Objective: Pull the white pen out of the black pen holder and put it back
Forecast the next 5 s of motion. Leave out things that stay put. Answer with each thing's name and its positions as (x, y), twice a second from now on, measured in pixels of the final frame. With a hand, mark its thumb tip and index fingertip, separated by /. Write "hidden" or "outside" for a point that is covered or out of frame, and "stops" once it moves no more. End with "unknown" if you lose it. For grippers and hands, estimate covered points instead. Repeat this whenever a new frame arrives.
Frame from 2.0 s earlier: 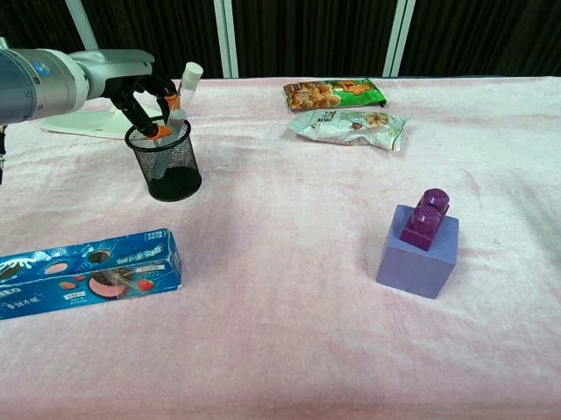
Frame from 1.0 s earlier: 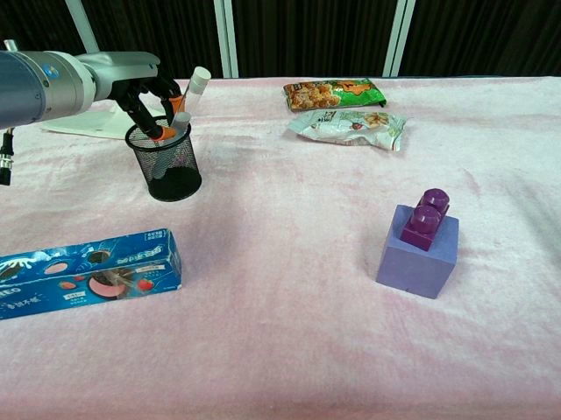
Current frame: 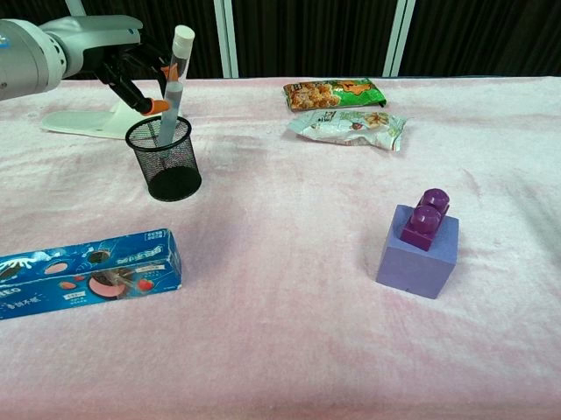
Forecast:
white-capped translucent tube pen: (174, 94) (185, 51) (224, 48) (258, 31) (253, 2) (218, 65) (248, 38) (247, 0) (223, 6) (238, 31) hidden
robot hand with orange fingertips: (168, 105)/(174, 81) (181, 63)/(186, 35) (223, 66)/(225, 36) (247, 24)/(243, 0) (237, 0)/(230, 0) (215, 86)/(219, 58) (239, 51)/(239, 33) (232, 0)/(226, 0) (215, 8)/(213, 2) (235, 42)/(235, 9) outside

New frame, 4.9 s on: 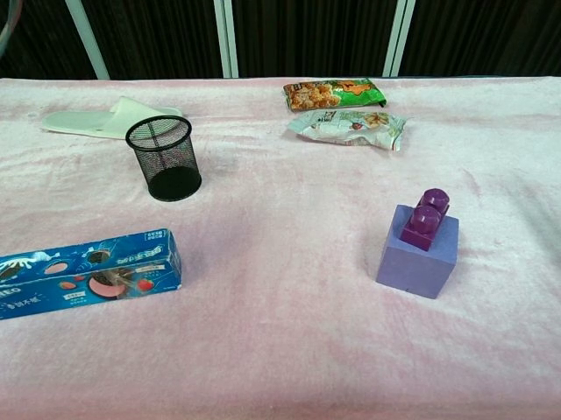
white-capped translucent tube pen: hidden hidden (237, 57) (165, 23) (135, 49) (136, 67) (145, 92) (155, 109) (165, 120) (171, 124) (172, 124)
robot hand with orange fingertips: outside outside (233, 64)/(236, 35) (161, 30)/(166, 4) (130, 54)/(134, 30) (133, 81)/(136, 56) (142, 105)/(145, 82) (152, 120)/(155, 99) (162, 130)/(165, 109) (167, 133)/(171, 114) (168, 132)/(172, 113)

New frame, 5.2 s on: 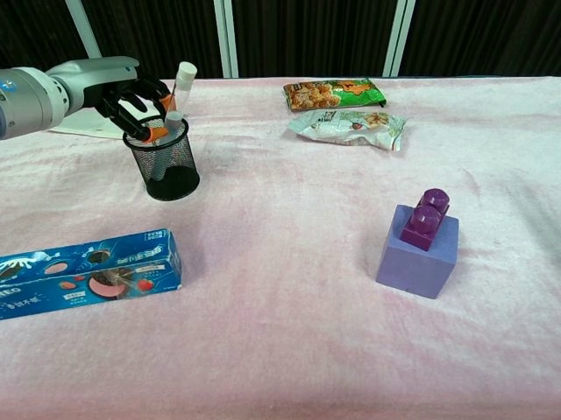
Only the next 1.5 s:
robot hand with orange fingertips: (167, 130)/(172, 112) (165, 130)/(176, 116) (133, 61)/(154, 39) outside

